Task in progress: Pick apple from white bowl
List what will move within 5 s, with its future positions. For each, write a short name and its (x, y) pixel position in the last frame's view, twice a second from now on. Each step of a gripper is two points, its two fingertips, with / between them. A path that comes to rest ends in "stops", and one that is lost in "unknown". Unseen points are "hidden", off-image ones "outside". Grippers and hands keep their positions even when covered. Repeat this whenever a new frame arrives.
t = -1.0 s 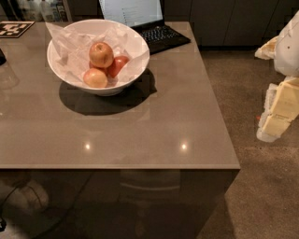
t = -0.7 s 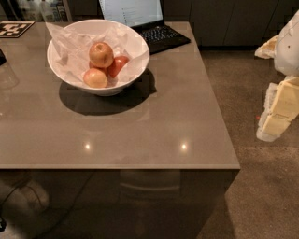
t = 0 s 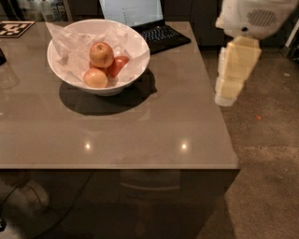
robot gripper with yellow fingers: (224, 103)/(217, 25) (196, 88)/(192, 15) (180, 81)/(178, 9) (154, 67)/(154, 3) (128, 50)/(130, 0) (120, 48)/(122, 0) (111, 51)/(114, 1) (106, 55)/(108, 4) (103, 60)/(105, 11) (102, 65)/(104, 17) (101, 69)/(104, 22)

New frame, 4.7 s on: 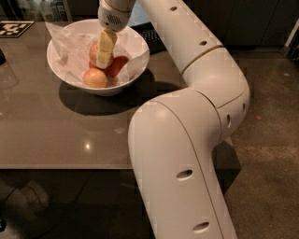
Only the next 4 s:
red-yellow apple: (101, 55) (101, 55) (101, 55) (101, 55) (101, 55) (101, 54) (100, 49) (96, 38) (86, 17)
robot gripper with yellow fingers: (101, 66)/(104, 19) (101, 70)/(105, 23) (100, 74)/(105, 28) (99, 76)/(104, 33) (99, 72)/(103, 44) (99, 69)/(103, 47) (99, 64)/(102, 43) (95, 54)/(99, 31) (86, 37)/(91, 13)

